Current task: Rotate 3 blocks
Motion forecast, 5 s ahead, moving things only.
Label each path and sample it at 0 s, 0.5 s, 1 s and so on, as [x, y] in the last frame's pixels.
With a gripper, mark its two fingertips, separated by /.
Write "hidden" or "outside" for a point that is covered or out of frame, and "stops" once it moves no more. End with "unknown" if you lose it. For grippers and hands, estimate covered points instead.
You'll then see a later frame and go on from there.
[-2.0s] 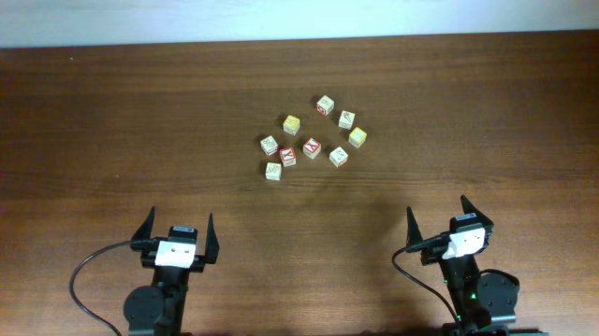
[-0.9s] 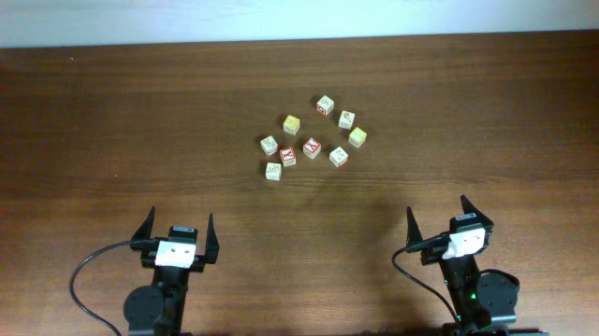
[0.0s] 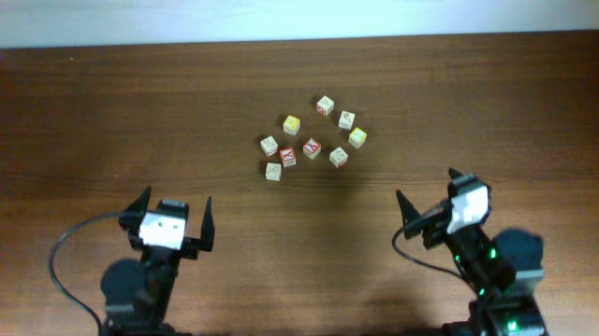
white block with red markings: [339, 157] [339, 157] [339, 157] [339, 157] [344, 164] [350, 182] [348, 194] stops
red letter block: [312, 147] [312, 147] [312, 147] [312, 147] [312, 147] [312, 147] [312, 148] [314, 151] [320, 159] [328, 177] [331, 191]
left gripper: [150, 186]/[210, 196] [220, 153]/[221, 184] [226, 124]/[225, 160] [223, 117]/[227, 152] stops
right gripper: [398, 190]/[450, 169] [395, 183]/[401, 153] [354, 164]/[349, 133] [333, 160]/[339, 142] [336, 167]/[351, 161] [340, 181]/[360, 181] [330, 182]/[350, 183] [310, 155]/[328, 158] [311, 157]/[330, 159] [317, 173]/[338, 174] [317, 178]/[342, 180]

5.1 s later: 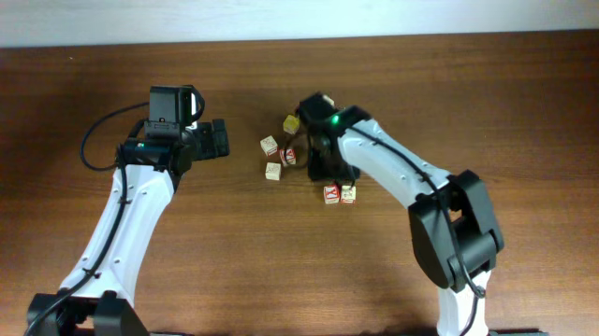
white block with red markings: [348, 194] [348, 194] [348, 194] [348, 194] [348, 194] [348, 194] [348, 194] [345, 194] [336, 196] [329, 197] [329, 197]
red letter block: [331, 194] [331, 194] [331, 194] [331, 194] [331, 194] [331, 194] [331, 194] [330, 194] [322, 195] [316, 196] [316, 196]
yellow letter block: hidden [357, 137] [356, 138] [355, 137] [358, 139] [364, 153] [366, 192] [363, 194] [352, 195] [343, 197] [343, 197]
left gripper: [225, 119]/[228, 154] [225, 119]/[228, 154] [225, 119]/[228, 154] [225, 119]/[228, 154] [225, 119]/[228, 154] [225, 119]/[228, 154] [225, 119]/[228, 154] [225, 119]/[228, 154] [225, 119]/[228, 154] [225, 120]/[229, 154] [238, 131]/[241, 161]
right gripper: [317, 179]/[343, 181] [344, 131]/[367, 135] [344, 136]/[365, 142] [344, 134]/[364, 140] [348, 137]/[368, 142] [354, 152]/[375, 152] [356, 190]/[375, 190] [356, 191]/[375, 192] [357, 190]/[374, 191] [363, 185]/[375, 182] [378, 176]/[380, 157]

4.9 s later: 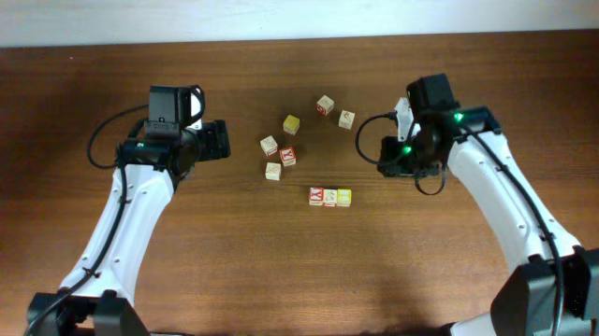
white block with red markings: [329, 197] [329, 197] [329, 197] [329, 197] [329, 197] [325, 195] [318, 191] stops
yellow letter block: [343, 197] [343, 197] [343, 197] [343, 197] [343, 197] [339, 194] [330, 188] [317, 183] stops
left gripper: [226, 121]/[229, 155] [290, 170]/[288, 183] [307, 183]/[305, 192] [310, 187]/[308, 195] [310, 188]/[308, 195] [307, 187]/[305, 195] [300, 187]/[299, 194] [308, 189]/[306, 196] [300, 180]/[299, 189] [235, 124]/[238, 169] [226, 130]/[231, 180]
right gripper: [381, 173]/[383, 151] [367, 189]/[370, 178] [361, 193]/[363, 185] [360, 196]/[362, 188] [352, 199]/[354, 192] [347, 197]/[349, 190] [339, 191]/[338, 183] [317, 186]/[318, 178] [315, 180]/[317, 173] [372, 181]/[366, 142] [454, 252]/[449, 189]

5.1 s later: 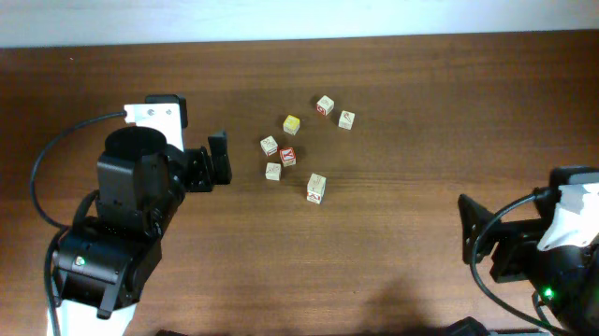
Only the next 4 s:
left gripper: [225, 131]/[230, 181] [225, 132]/[230, 182] [225, 135]/[230, 184] [223, 140]/[228, 188] [211, 153]/[222, 194] [186, 174]/[215, 201] [161, 195]/[207, 207] [144, 209]/[202, 211] [144, 209]/[202, 211]
right gripper: [465, 261]/[461, 195] [456, 169]/[530, 166] [423, 198]/[477, 196] stops

